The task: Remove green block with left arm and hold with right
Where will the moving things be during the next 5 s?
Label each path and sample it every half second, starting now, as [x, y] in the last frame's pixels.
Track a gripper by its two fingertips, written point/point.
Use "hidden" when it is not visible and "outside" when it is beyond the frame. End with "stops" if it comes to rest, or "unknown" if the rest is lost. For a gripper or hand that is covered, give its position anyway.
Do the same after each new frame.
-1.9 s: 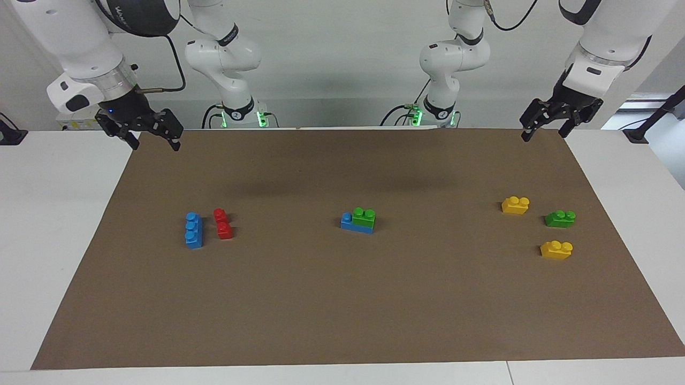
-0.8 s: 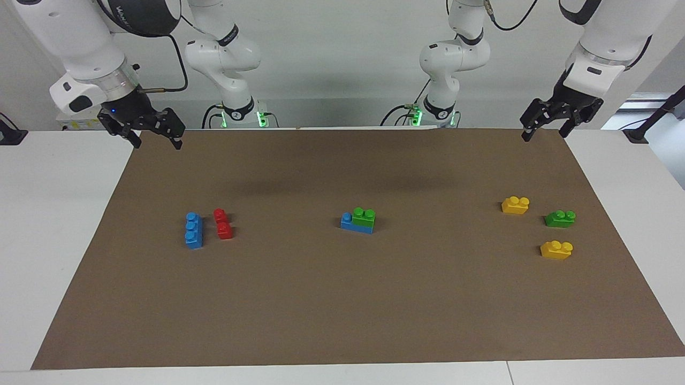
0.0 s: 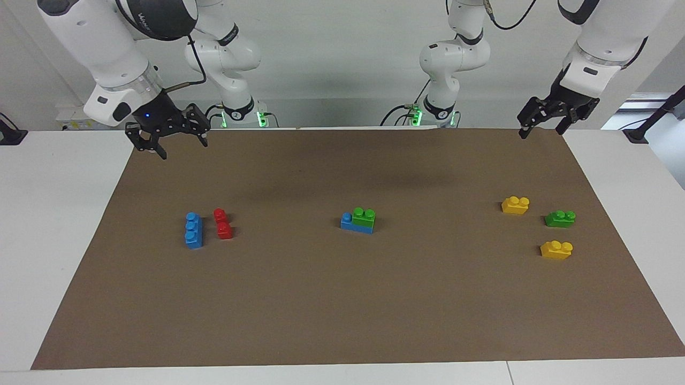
robot's left gripper: [525, 136]/[559, 131] [524, 132]/[558, 127] [500, 137]/[528, 126] [468, 149]/[483, 131] [428, 165]/[431, 144] [393, 198]/[392, 174] [384, 215]/[381, 191] [375, 226]/[372, 201] [375, 230]/[372, 205] stops
robot's right gripper: [166, 156]/[204, 145] [194, 166]/[223, 142] [230, 187]/[250, 157] [292, 207]/[305, 180] [324, 222]/[334, 197] [332, 230]/[341, 206] [339, 235]/[349, 211] [344, 236]/[353, 212] [346, 236]/[354, 216] [349, 234]/[356, 216] [353, 231]/[361, 214]

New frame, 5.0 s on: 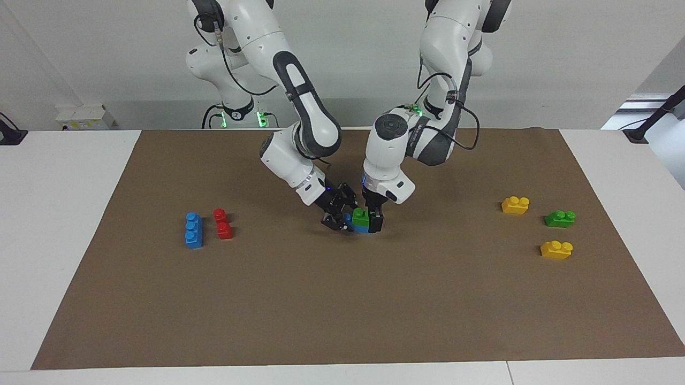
green block: [363, 217] [363, 217] [362, 218] [362, 218] [362, 218] [367, 216] [381, 211] [405, 213] [437, 219] [475, 220] [497, 220]
robot's left gripper: [373, 232]/[369, 208] [373, 233]/[369, 209] [373, 233]/[369, 209] [372, 234]/[369, 212] [369, 230]/[368, 219] [372, 227]/[372, 216] [386, 214]/[385, 205] [409, 218]/[408, 208] [441, 225]/[441, 215] [481, 227]/[482, 217] [504, 226]/[505, 217]

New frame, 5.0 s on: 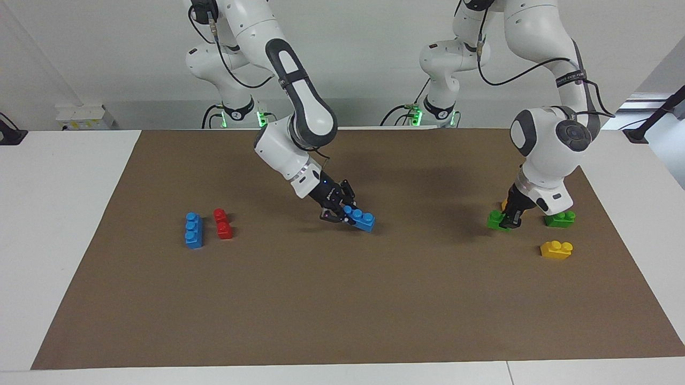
green block: [499, 220] [497, 229] [500, 233] [504, 234] stops
long blue block: [359, 218] [346, 199] [345, 202] [324, 209] [305, 208] [278, 201] [252, 193] [236, 184] [215, 179] stops
robot's left gripper: [505, 227]/[506, 218] [501, 234]/[503, 226] [505, 239]/[506, 230] [510, 241]/[512, 232] [510, 241]/[512, 233] [507, 246]/[512, 229] [513, 246]/[520, 225] [516, 239]/[524, 217] [516, 220]/[535, 203] [518, 191]/[545, 180] [518, 165]/[549, 157]
robot's right gripper: [355, 223]/[359, 214] [341, 203]/[346, 194] [340, 208]/[345, 199] [318, 216]/[322, 206] [303, 214]/[306, 203] [277, 208]/[280, 198] [248, 199]/[250, 190] [237, 190]/[238, 181] [214, 185]/[215, 177] stops

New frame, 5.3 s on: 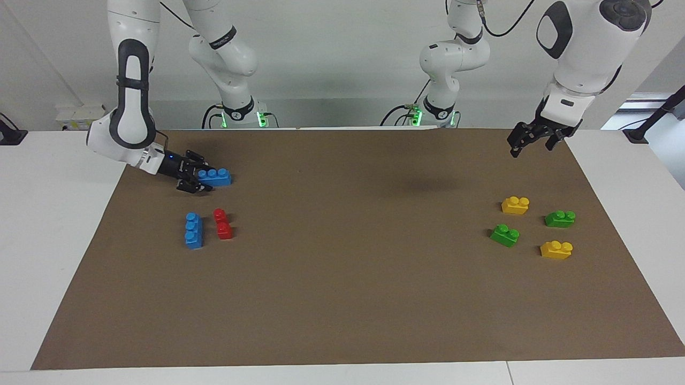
robot's left gripper: [516, 154]/[549, 147] [513, 147]/[547, 143] [512, 142]/[546, 139] stops
robot's right gripper: [212, 189]/[215, 173] [205, 190]/[208, 168] [210, 182]/[214, 158] [228, 178]/[237, 149] [224, 174]/[245, 146] [200, 168]/[231, 147] [177, 164]/[215, 150] [164, 164]/[204, 157] [153, 162]/[193, 156] [156, 160]/[196, 155] [149, 146]/[190, 143]

